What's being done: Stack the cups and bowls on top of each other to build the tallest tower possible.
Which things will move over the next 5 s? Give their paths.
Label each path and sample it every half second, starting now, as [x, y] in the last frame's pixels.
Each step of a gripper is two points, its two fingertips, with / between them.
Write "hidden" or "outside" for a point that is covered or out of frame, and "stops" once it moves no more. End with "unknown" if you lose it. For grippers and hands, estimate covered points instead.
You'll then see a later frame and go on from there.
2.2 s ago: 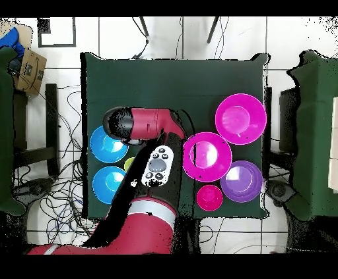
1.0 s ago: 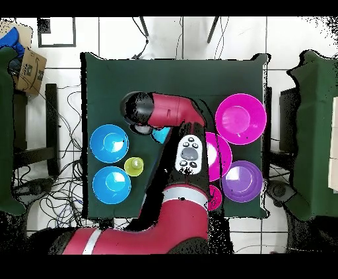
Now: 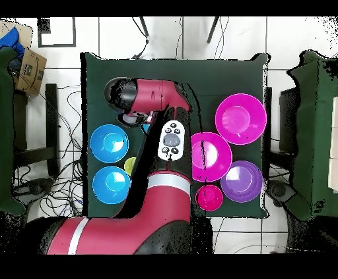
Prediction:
teal cup: [157, 122] [157, 120] [157, 119] hidden hidden hidden hidden hidden hidden [165, 120] [165, 120]
gripper: [145, 120]/[145, 120] [146, 122]/[146, 122] [151, 122]/[151, 122] [157, 123]/[157, 123] [157, 123]/[157, 123] [156, 123]/[156, 123] [154, 124]/[154, 124] [154, 125]/[154, 125] [154, 126]/[154, 126] [154, 123]/[154, 123] [154, 117]/[154, 117]

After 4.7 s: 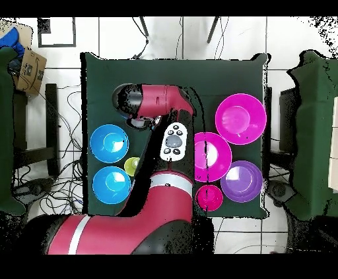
gripper: [154, 121]/[154, 121] [154, 116]/[154, 116] [155, 118]/[155, 118] [157, 122]/[157, 122] [154, 118]/[154, 118] [149, 113]/[149, 113] [146, 117]/[146, 117] [146, 119]/[146, 119] [147, 120]/[147, 120] [149, 121]/[149, 121] [151, 121]/[151, 121]

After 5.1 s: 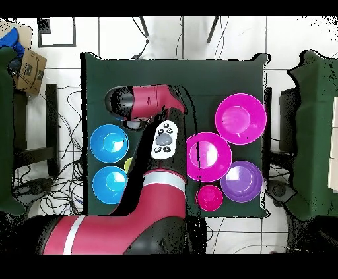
gripper: [152, 121]/[152, 121] [152, 120]/[152, 120] [154, 117]/[154, 117] [155, 118]/[156, 118] [151, 124]/[161, 125] [152, 124]/[161, 125] [152, 124]/[161, 125] [152, 124]/[161, 125] [152, 123]/[162, 125] [153, 122]/[163, 124] [151, 119]/[161, 121]

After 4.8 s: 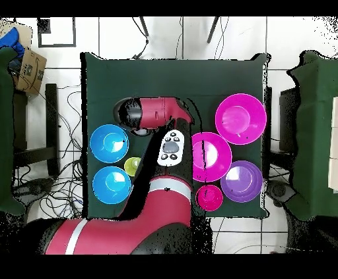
gripper: [152, 121]/[162, 122] [150, 119]/[160, 120] [149, 119]/[159, 120] [148, 118]/[157, 120] [147, 118]/[157, 120] [147, 115]/[157, 117] [145, 112]/[156, 114] [145, 111]/[155, 113] [144, 107]/[154, 109] [145, 104]/[156, 107] [151, 118]/[163, 122]

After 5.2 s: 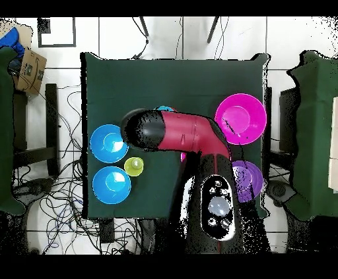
gripper: [154, 125]/[166, 129] [156, 132]/[167, 136] [150, 131]/[161, 135] [133, 129]/[144, 132] [113, 126]/[125, 128] [115, 125]/[125, 129] [116, 124]/[126, 129] [112, 123]/[122, 128] [109, 128]/[118, 132] [111, 126]/[120, 130] [112, 124]/[121, 128]

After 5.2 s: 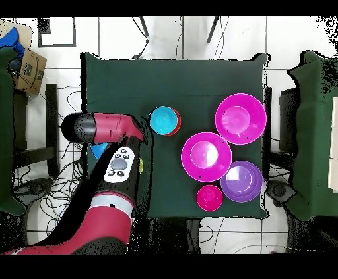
blue bowl: [109, 143] [109, 143] [108, 143] [102, 146] [92, 154] [90, 155] [97, 148] [101, 144] stops
gripper: [110, 122]/[119, 128] [106, 121]/[113, 128] [99, 132]/[106, 140] [96, 147]/[103, 154] [95, 150]/[101, 156] [94, 148]/[101, 155] [95, 147]/[101, 154] [99, 137]/[105, 144] [96, 131]/[102, 138] [91, 126]/[98, 134] [88, 124]/[95, 132]

